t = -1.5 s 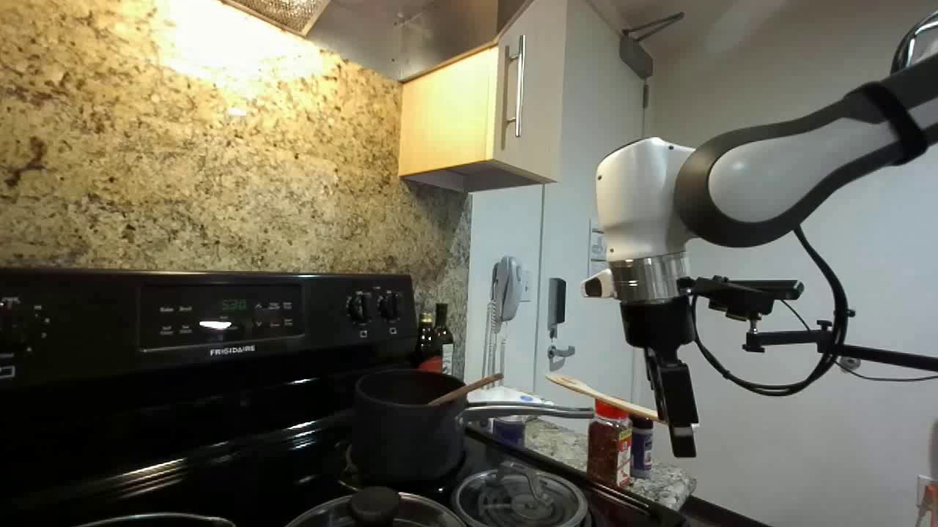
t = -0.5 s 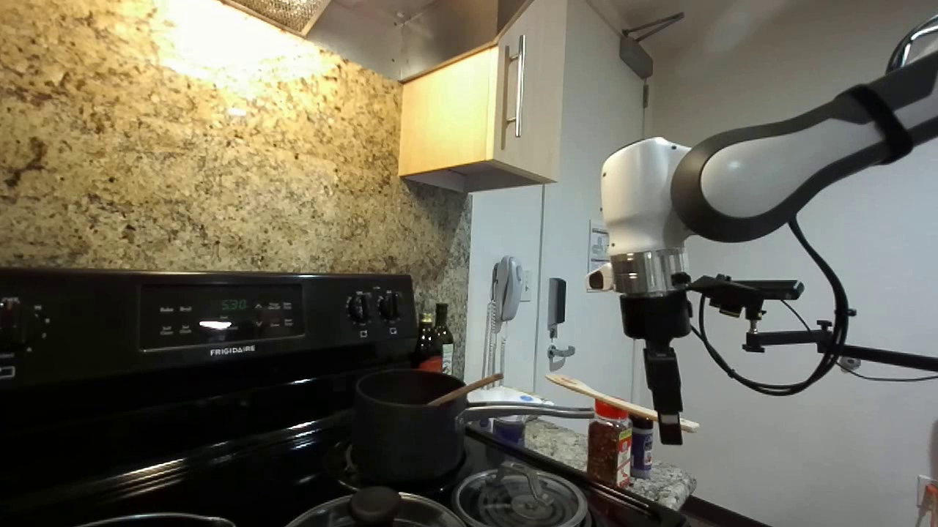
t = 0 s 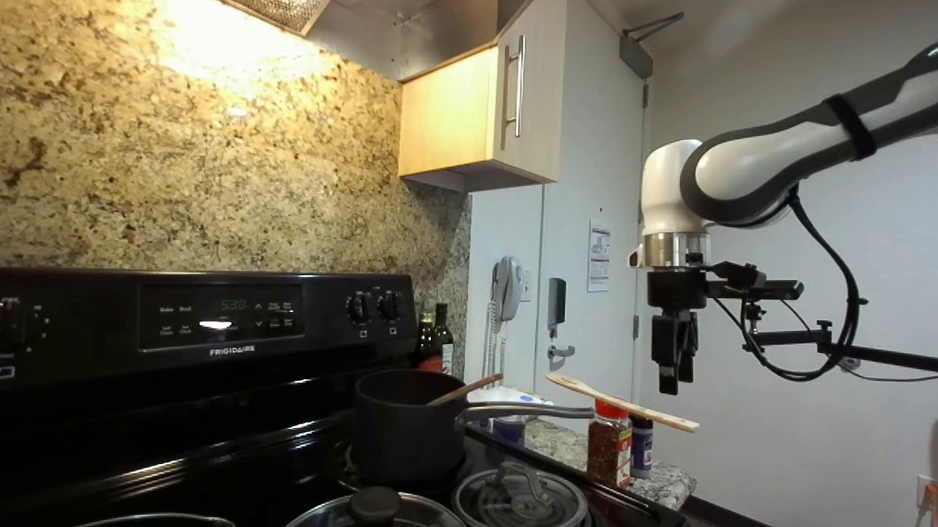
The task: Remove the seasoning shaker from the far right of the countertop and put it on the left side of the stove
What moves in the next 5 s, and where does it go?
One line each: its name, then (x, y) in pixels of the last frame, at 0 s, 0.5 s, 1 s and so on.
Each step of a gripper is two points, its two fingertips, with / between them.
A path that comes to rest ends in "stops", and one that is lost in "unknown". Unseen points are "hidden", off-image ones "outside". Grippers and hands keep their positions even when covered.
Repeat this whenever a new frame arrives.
gripper: (685, 382)/(669, 394) (673, 360)/(645, 364) (664, 371)/(628, 374) (672, 386)/(630, 380) (672, 386)/(627, 379) (661, 392)/(611, 382) (671, 401)/(623, 386) (667, 415)/(625, 398) (667, 426)/(625, 408) (660, 430)/(630, 416) (657, 430)/(635, 421)

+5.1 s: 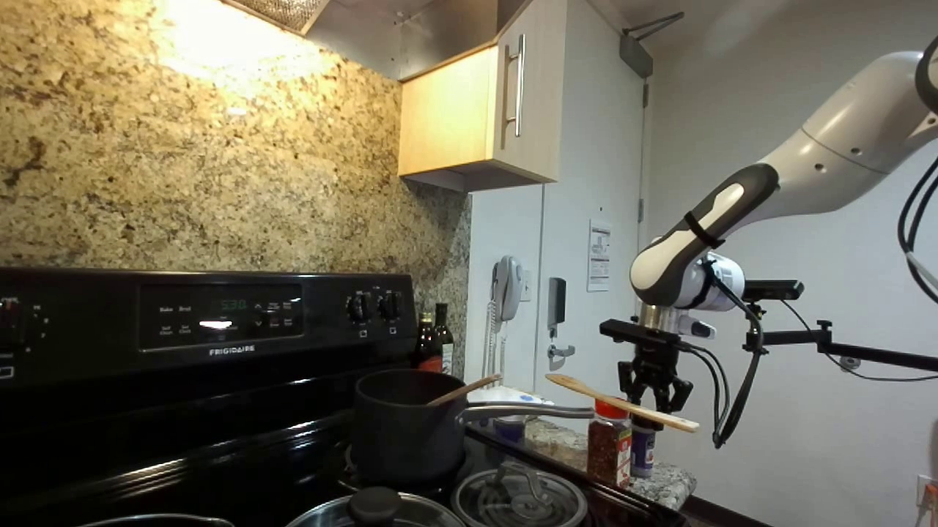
purple-labeled seasoning shaker: (643, 445) (660, 406) (676, 367) (670, 370) (629, 325) (596, 313) (594, 312) (548, 287) (474, 300) (424, 312) (398, 323)
gripper: (657, 429)/(636, 420) (667, 399)/(644, 389) (695, 352)/(666, 344) (690, 355)/(661, 348) (648, 309)/(620, 302) (613, 290)/(584, 285) (614, 291)/(585, 285) (568, 266)/(541, 262) (485, 270)/(460, 269) (443, 283)/(418, 284) (414, 288)/(389, 289)

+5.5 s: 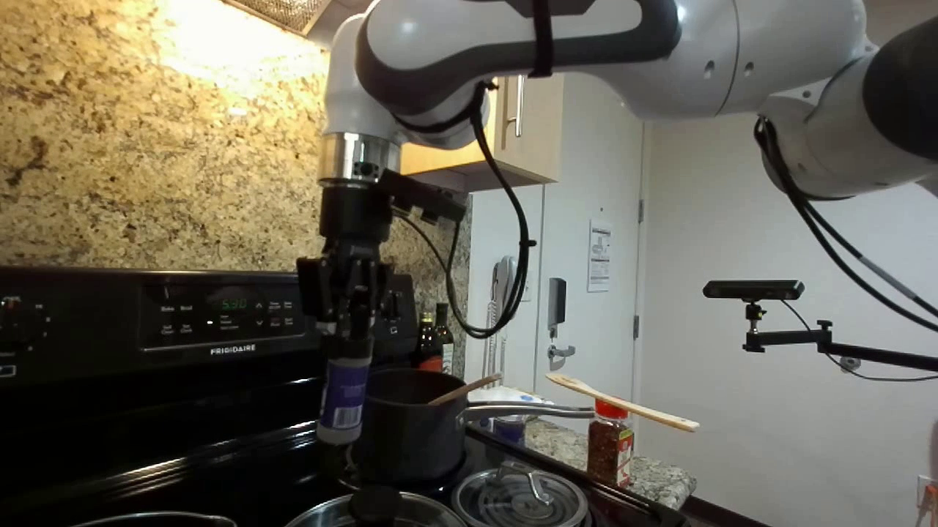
purple-labeled seasoning shaker: (344, 392) (314, 404) (289, 424) (275, 450) (267, 478) (258, 501) (254, 506) stops
gripper: (359, 350)/(333, 357) (321, 366)/(293, 375) (310, 379)/(281, 389) (289, 405)/(261, 418) (284, 433)/(259, 449) (269, 455)/(245, 474) (264, 463)/(239, 484) (273, 440)/(232, 472) (292, 387)/(249, 414) (310, 297)/(276, 312) (298, 287)/(264, 302)

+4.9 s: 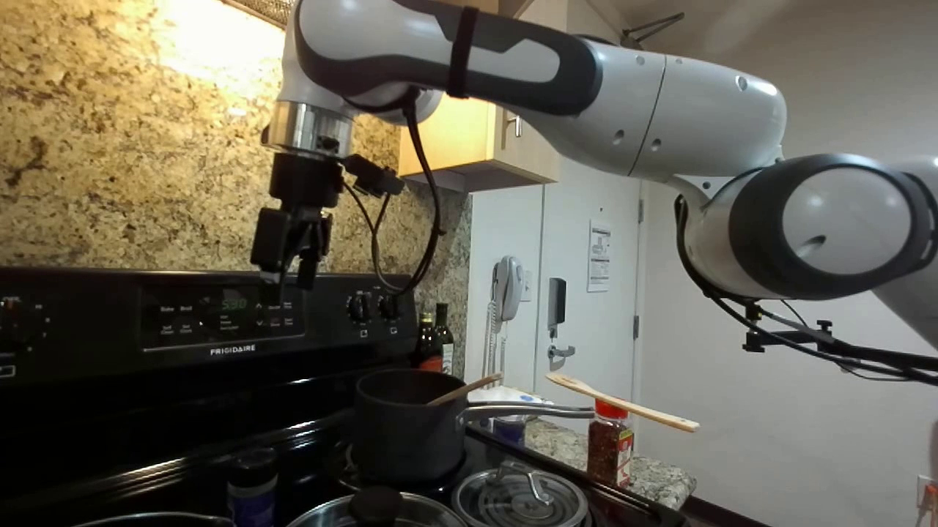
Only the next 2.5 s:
gripper: (306, 290)/(273, 304) (292, 287)/(260, 305) (333, 310)/(307, 329) (357, 306)/(335, 324) (400, 284)/(375, 296) (474, 283)/(455, 288)

